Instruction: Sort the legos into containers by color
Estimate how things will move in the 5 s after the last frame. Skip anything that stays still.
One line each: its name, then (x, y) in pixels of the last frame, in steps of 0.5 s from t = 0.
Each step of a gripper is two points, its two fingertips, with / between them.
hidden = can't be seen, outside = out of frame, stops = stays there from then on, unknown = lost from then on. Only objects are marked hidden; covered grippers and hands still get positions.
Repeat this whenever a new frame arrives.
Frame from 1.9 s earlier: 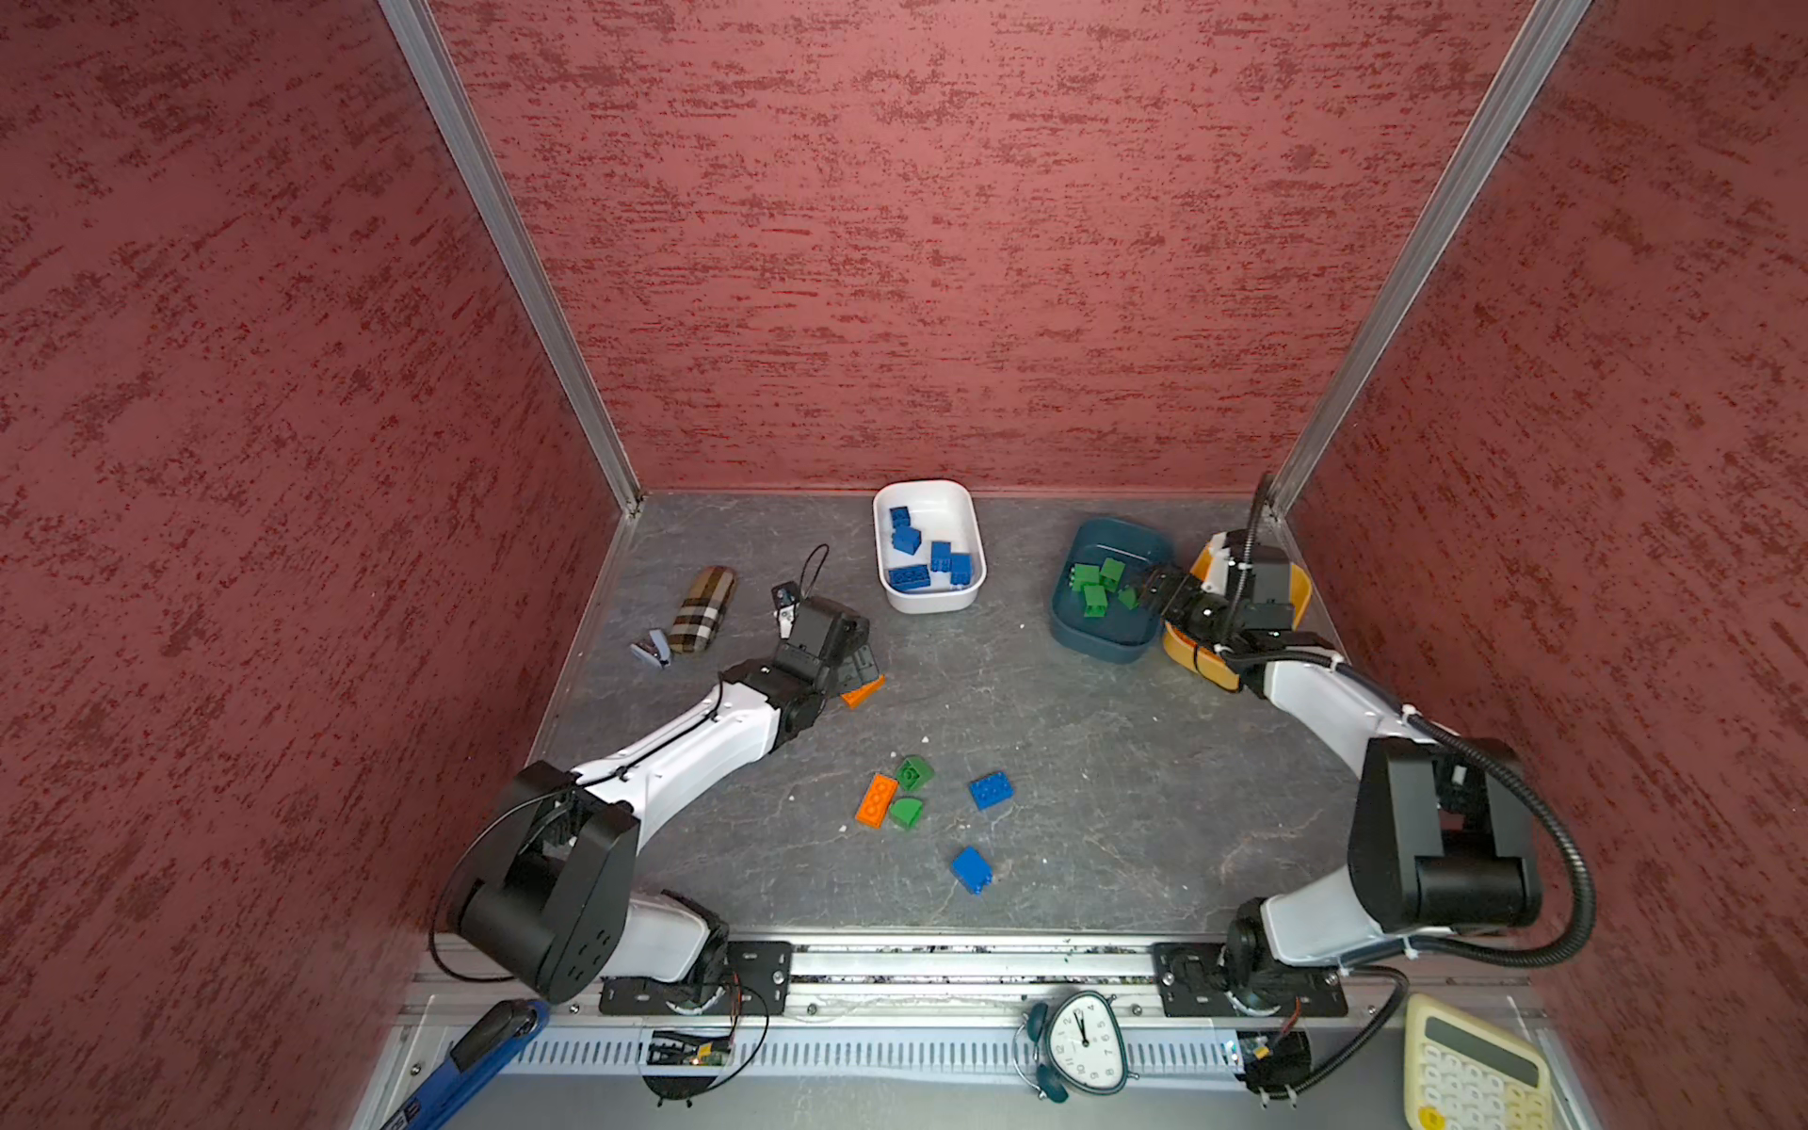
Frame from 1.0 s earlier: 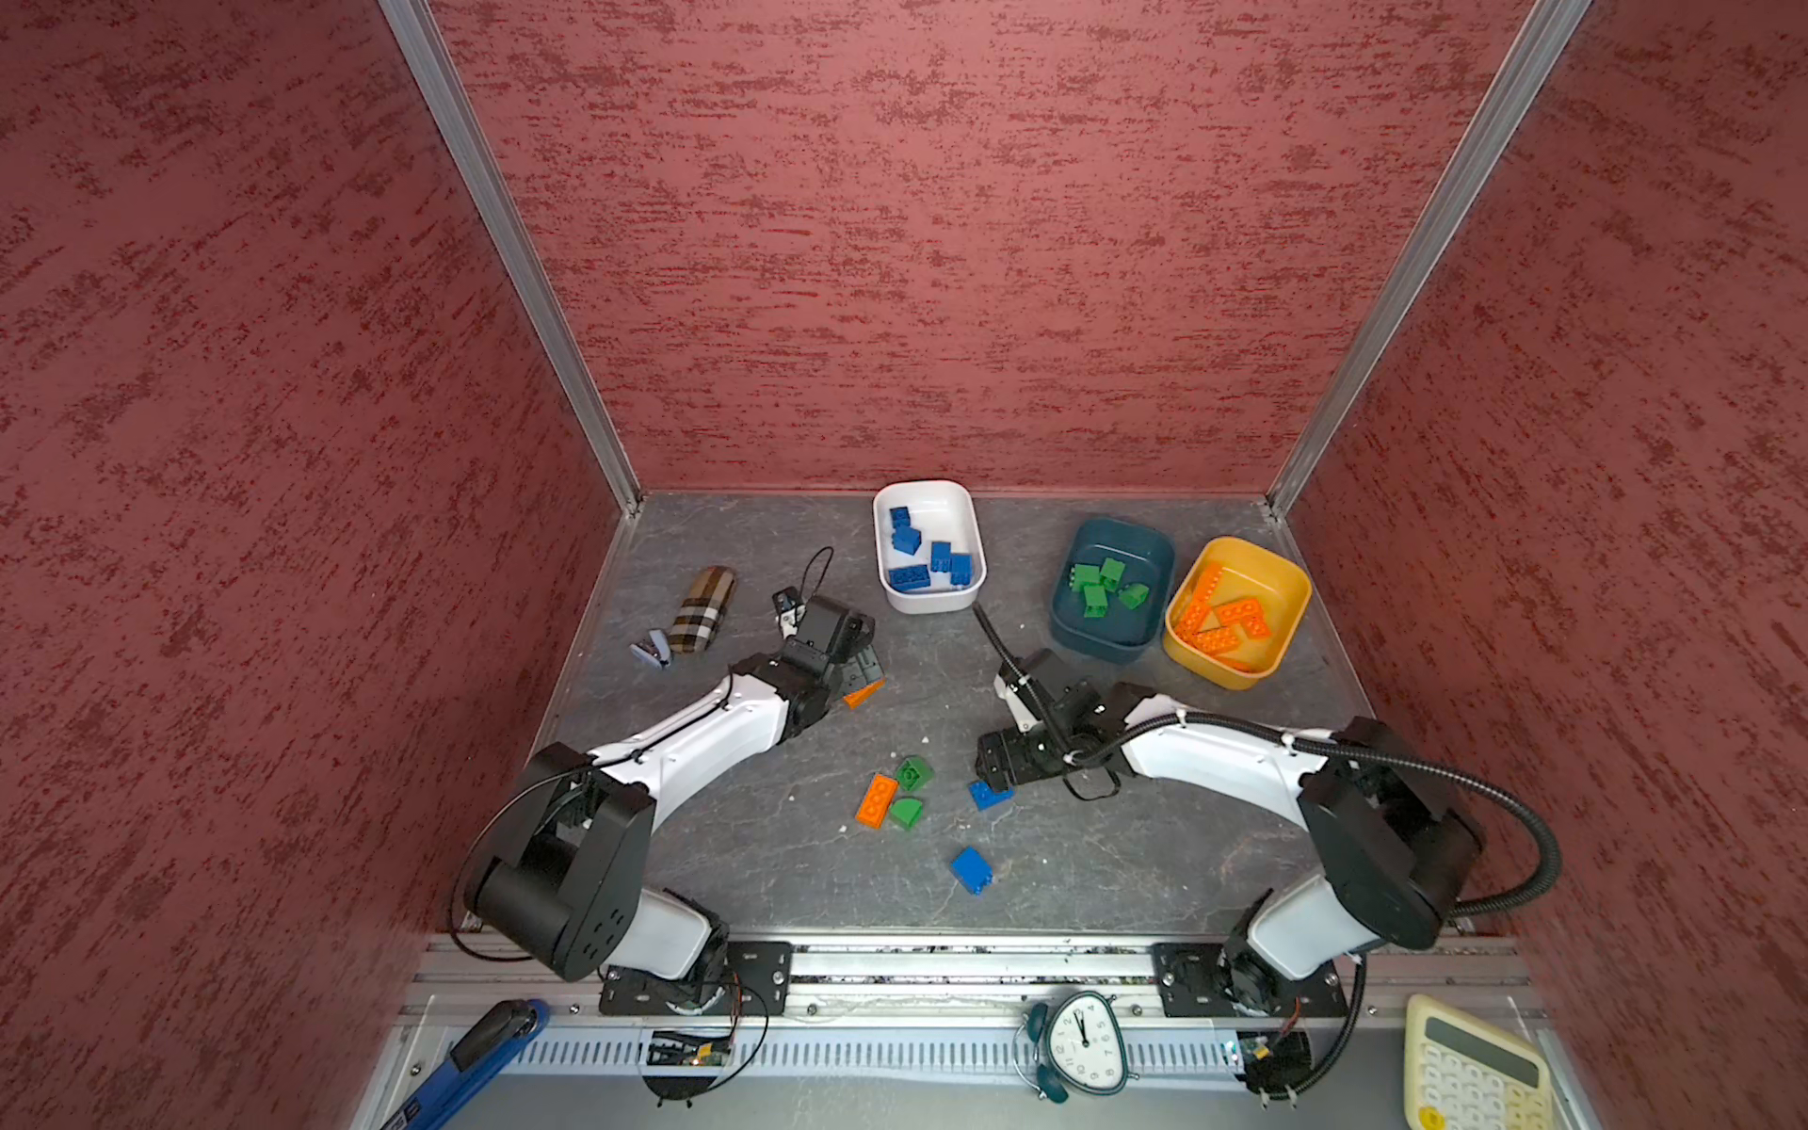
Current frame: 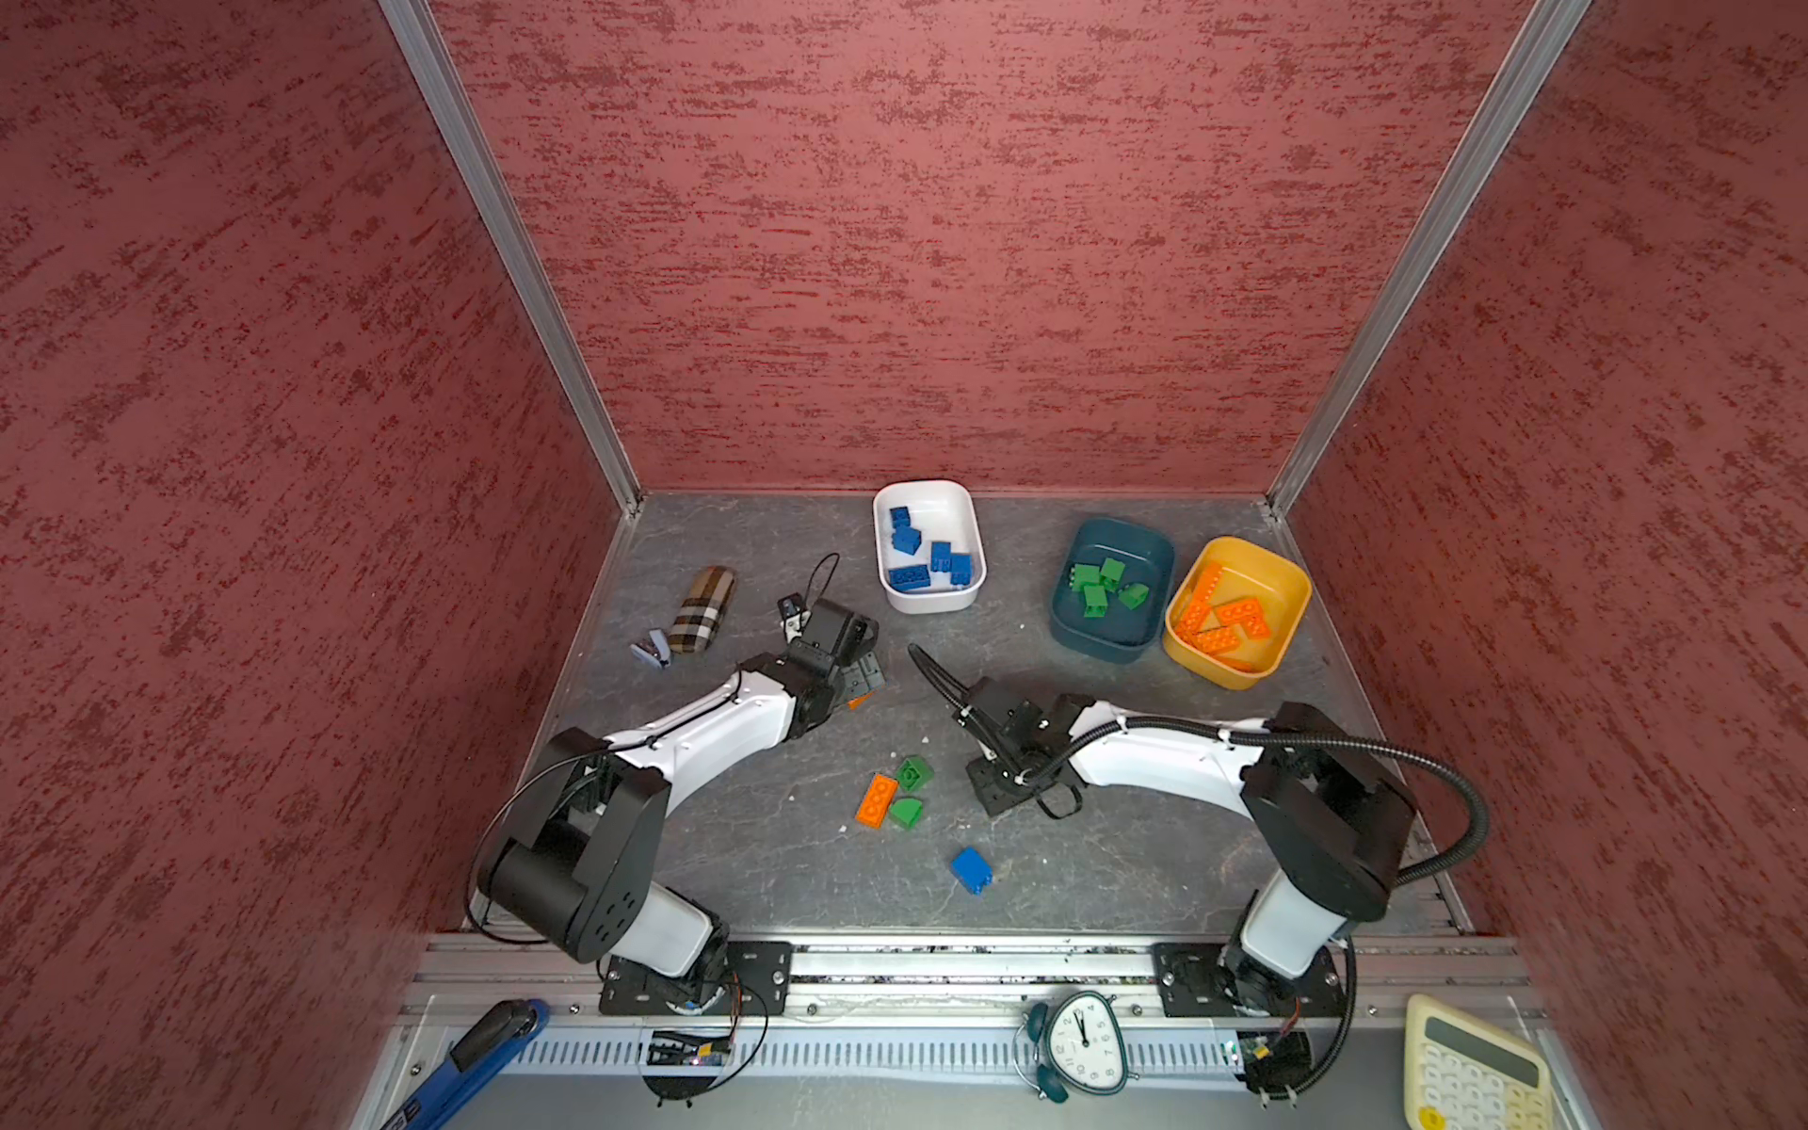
green lego brick: (912, 771) (912, 771) (912, 771) (912, 771) (912, 771) hidden hidden hidden hidden (1107, 633) (1107, 633)
robot's left gripper: (802, 690)/(864, 664) (807, 714)/(870, 685) (840, 741)/(905, 721) (872, 759)/(921, 752) (901, 764)/(942, 775) (910, 766)/(939, 780) (912, 770)/(932, 779) (1005, 658)/(1025, 663) (1088, 597)/(1107, 599) (1048, 587)/(1107, 584) (995, 573)/(1056, 560)
robot's right gripper: (980, 795)/(1010, 780) (966, 668)/(996, 661) (935, 570)/(962, 565) (895, 523)/(947, 514) (943, 531)/(1003, 523) (1023, 554)/(1087, 557) (1029, 552)/(1094, 556) (1107, 589)/(1172, 610) (1161, 609)/(1230, 638) (1110, 642)/(1176, 650) (1018, 726)/(1072, 699)

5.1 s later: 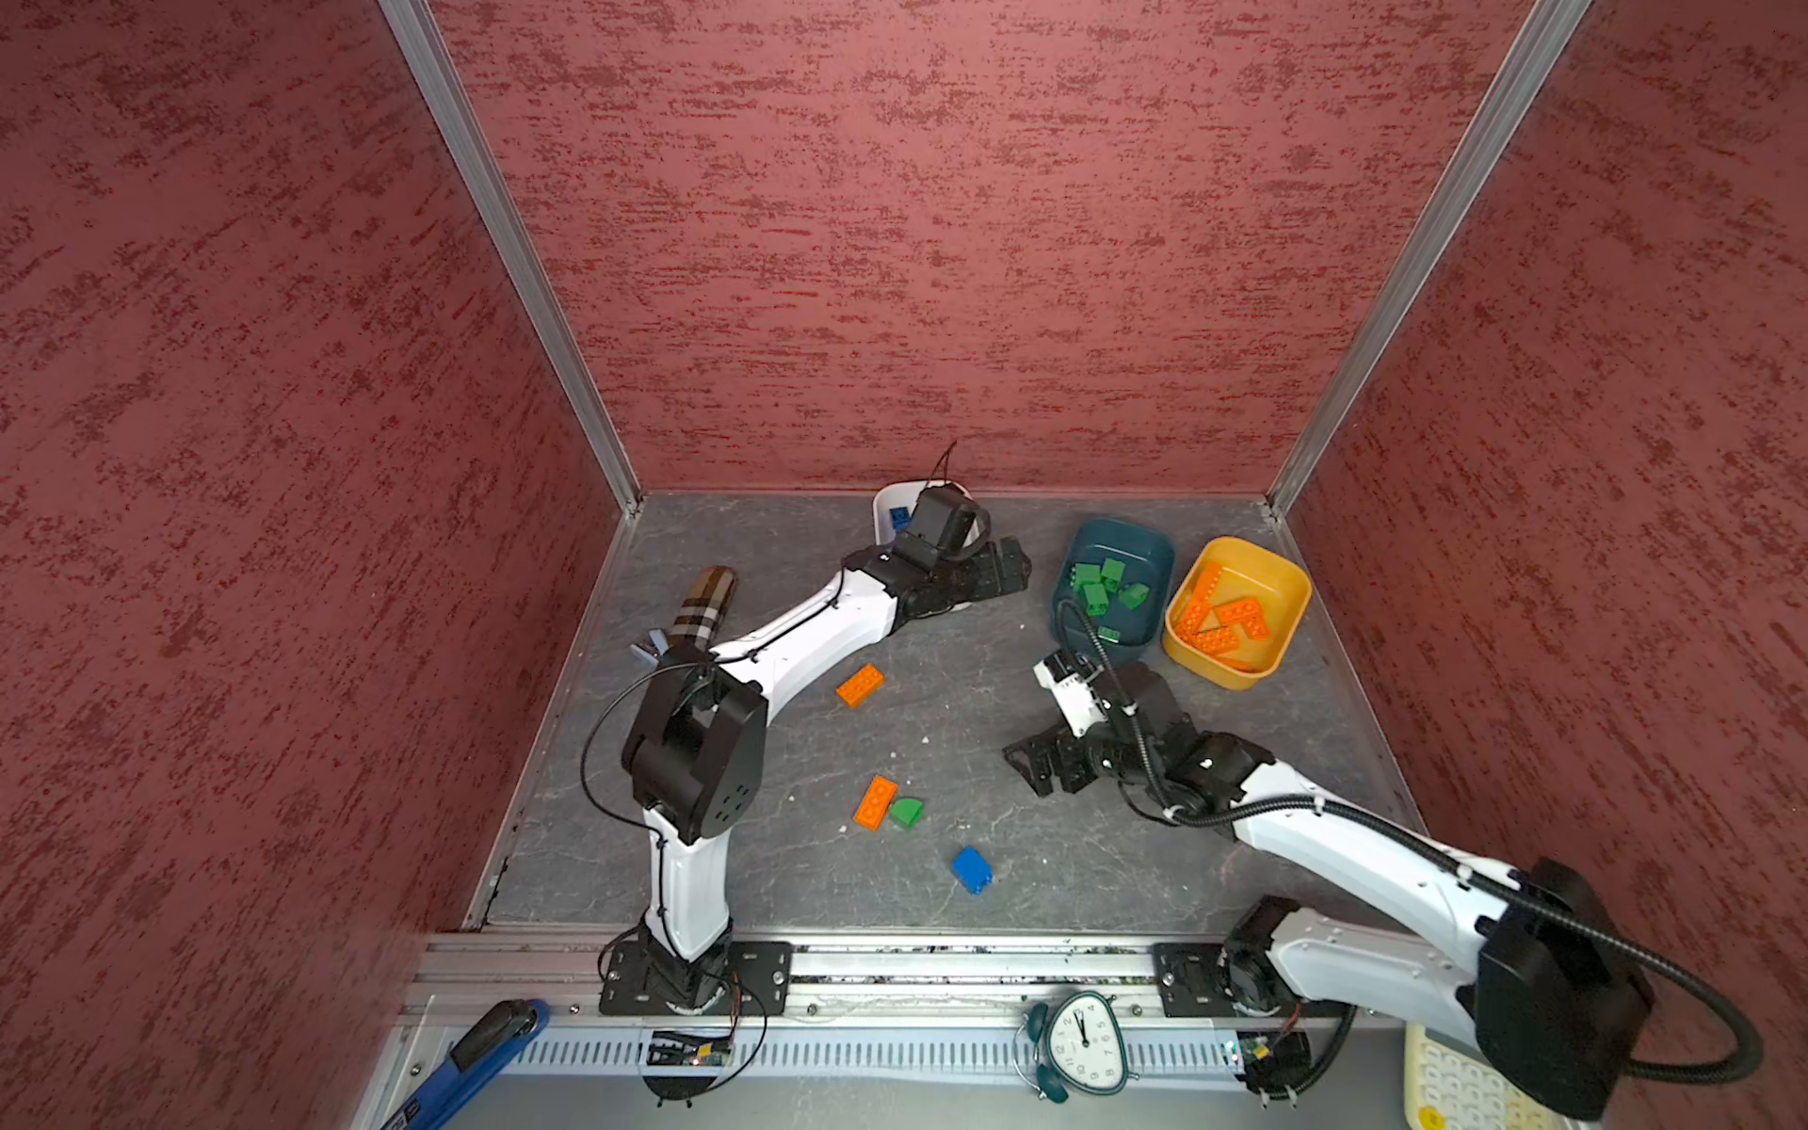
blue lego brick: (969, 867) (969, 867) hidden hidden hidden hidden (915, 534) stops
robot's left gripper: (970, 582)/(1030, 567) (883, 618)/(941, 593) (771, 699)/(828, 659) (755, 730)/(812, 687) (763, 739)/(820, 696) (779, 717)/(835, 675) (791, 707)/(848, 668) (789, 724)/(848, 687) (783, 735)/(843, 697) (776, 752)/(835, 711) (774, 762)/(833, 721)
robot's right gripper: (1004, 756)/(1056, 725) (962, 855)/(1003, 813) (970, 890)/(998, 853) (972, 882)/(990, 854) (969, 815)/(982, 796) (943, 640)/(959, 626) (925, 541)/(942, 531) (905, 548)/(943, 521) (920, 619)/(963, 577) (912, 805)/(931, 746) (905, 838)/(909, 793)

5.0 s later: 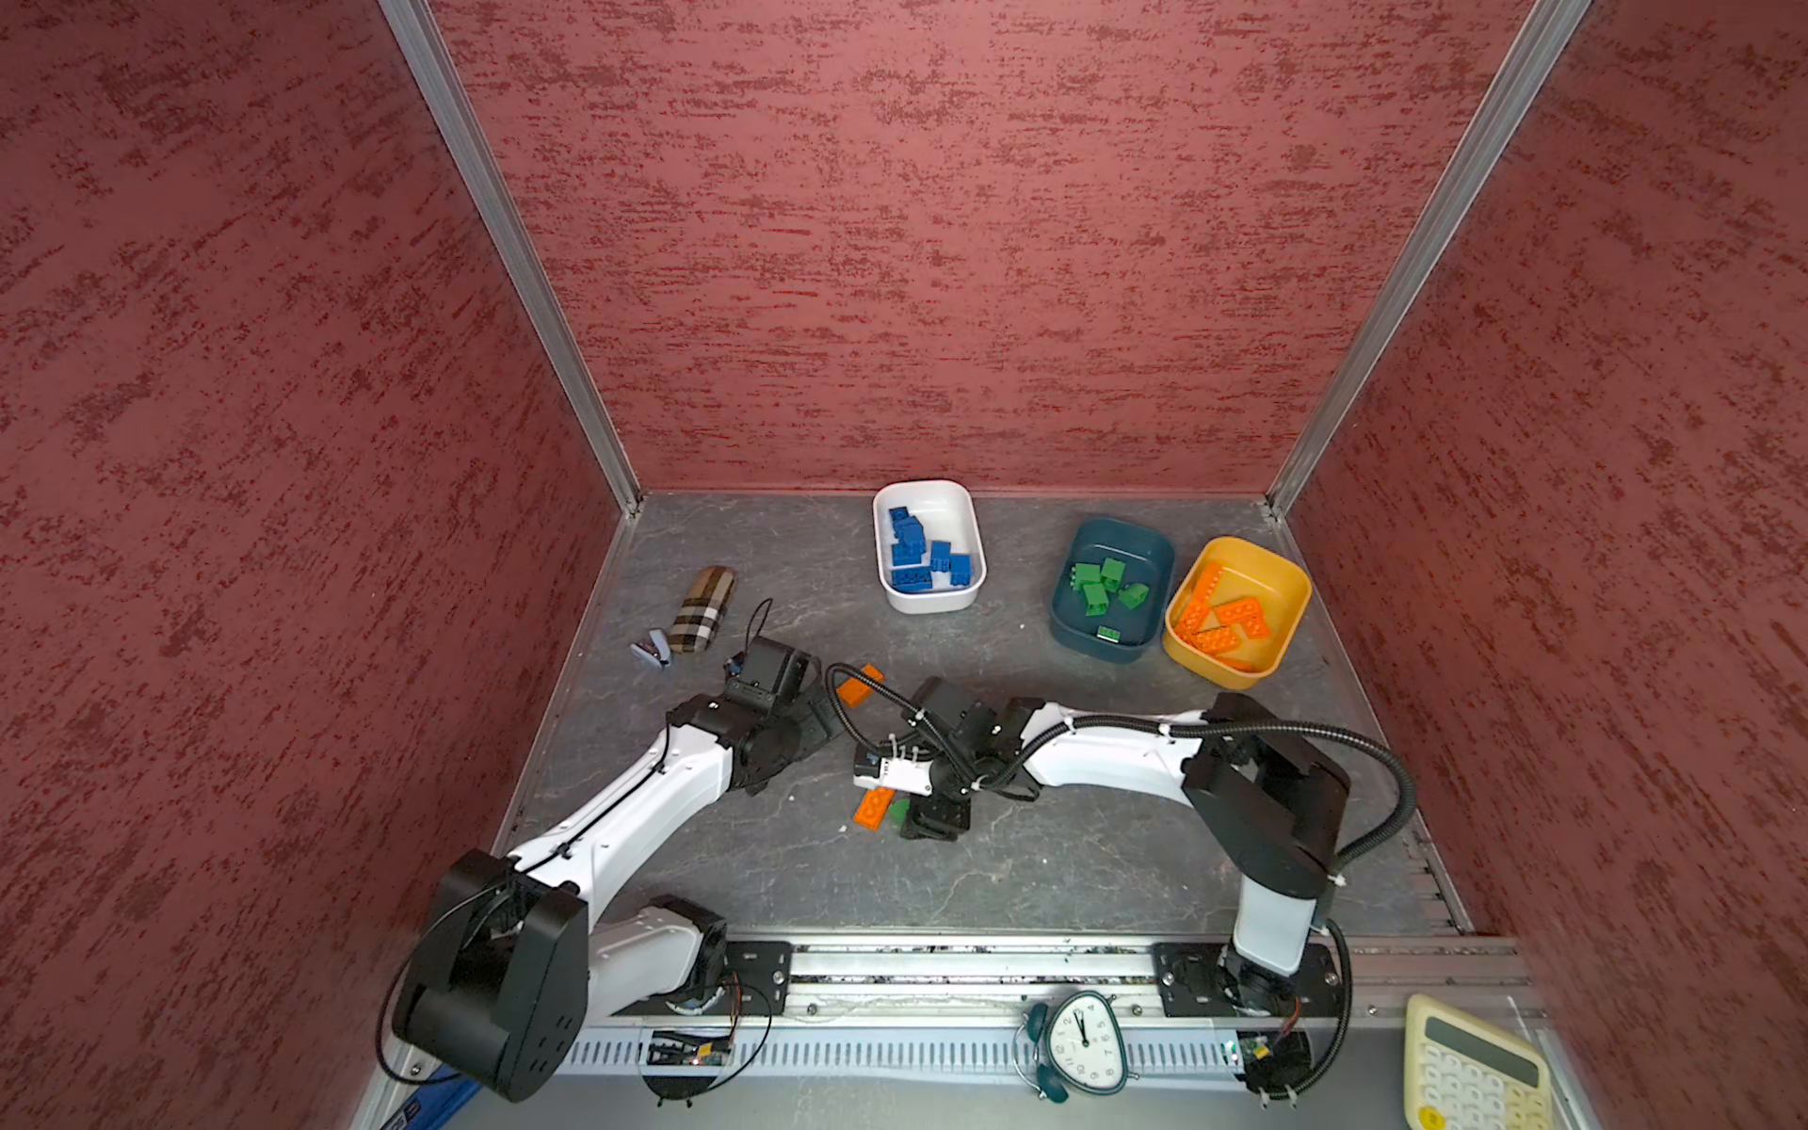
green lego brick: (907, 811) (923, 767) (944, 712) (1041, 609) (1081, 582) stops
orange lego brick: (876, 799) (876, 799) (876, 799) (876, 799) hidden hidden hidden hidden hidden (1054, 655) hidden
robot's left gripper: (774, 763)/(833, 721) (773, 769)/(832, 727) (797, 783)/(864, 757) (851, 807)/(917, 811) (870, 809)/(913, 816) (880, 806)/(902, 810) (915, 773)/(936, 779) (1001, 684)/(1020, 695) (1041, 665)/(1055, 683) (1048, 659)/(1062, 677) (970, 605)/(1028, 640)
robot's right gripper: (905, 838)/(909, 793) (901, 824)/(902, 800) (942, 724)/(952, 706) (1052, 602)/(1070, 597) (1065, 565)/(1110, 566) (1085, 558)/(1144, 567) (1078, 571)/(1130, 582) (1046, 611)/(1085, 622) (1037, 642)/(1059, 645) (1048, 652)/(1053, 653) (1140, 589)/(1148, 591)

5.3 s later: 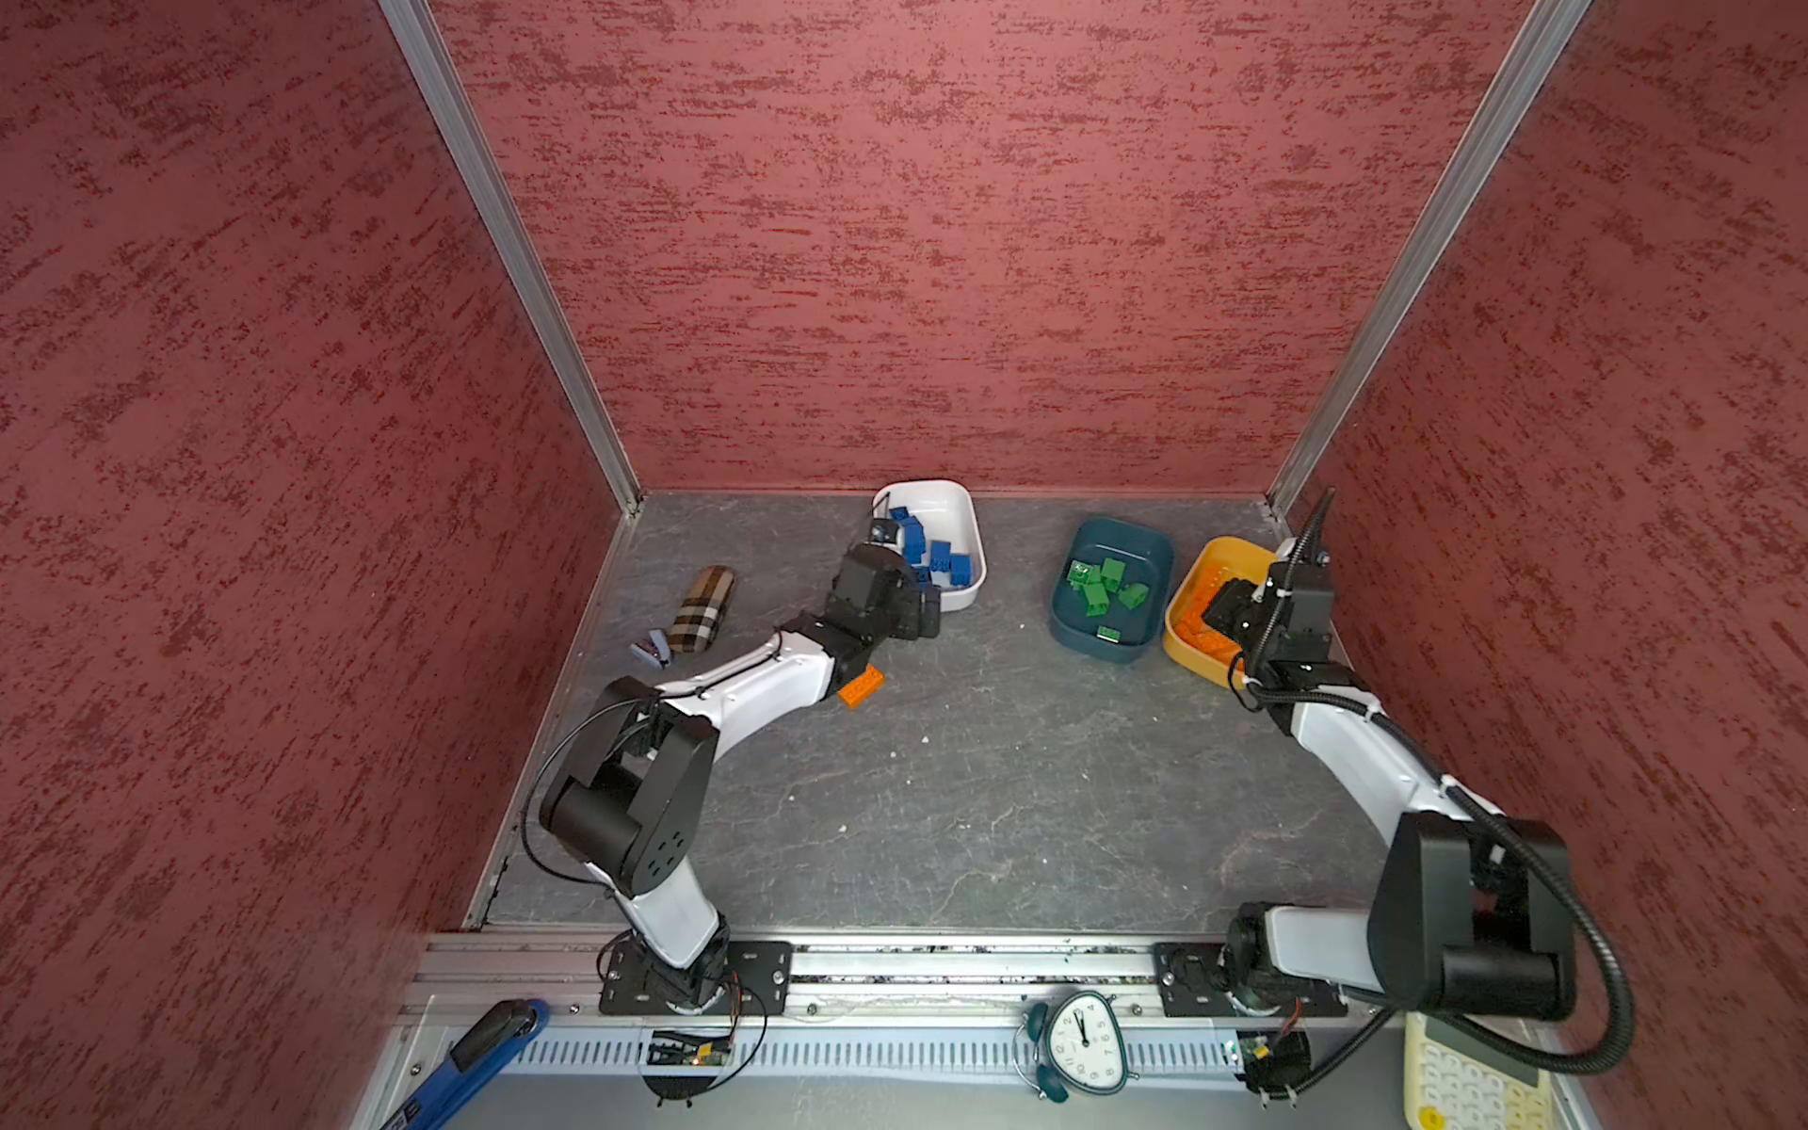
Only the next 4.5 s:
orange lego brick: (859, 686) (859, 686) (859, 699) (929, 668) (1010, 637) (1034, 633) hidden (1221, 617) (1214, 611) (1208, 606)
robot's left gripper: (871, 588)/(935, 595) (843, 653)/(897, 663) (863, 693)/(887, 699) (910, 670)/(928, 679) (1006, 635)/(1020, 653) (1019, 633)/(1031, 652) (865, 591)/(928, 622) (657, 675)/(730, 656) (692, 653)/(760, 641) (696, 636)/(762, 627)
robot's right gripper: (1228, 587)/(1236, 593) (1216, 576)/(1268, 617) (1216, 566)/(1269, 605) (1128, 579)/(1169, 606) (1032, 623)/(1055, 629) (1013, 633)/(1018, 634) (1210, 577)/(1220, 585) (1234, 592)/(1291, 626) (1182, 627)/(1244, 638) (1177, 630)/(1242, 639)

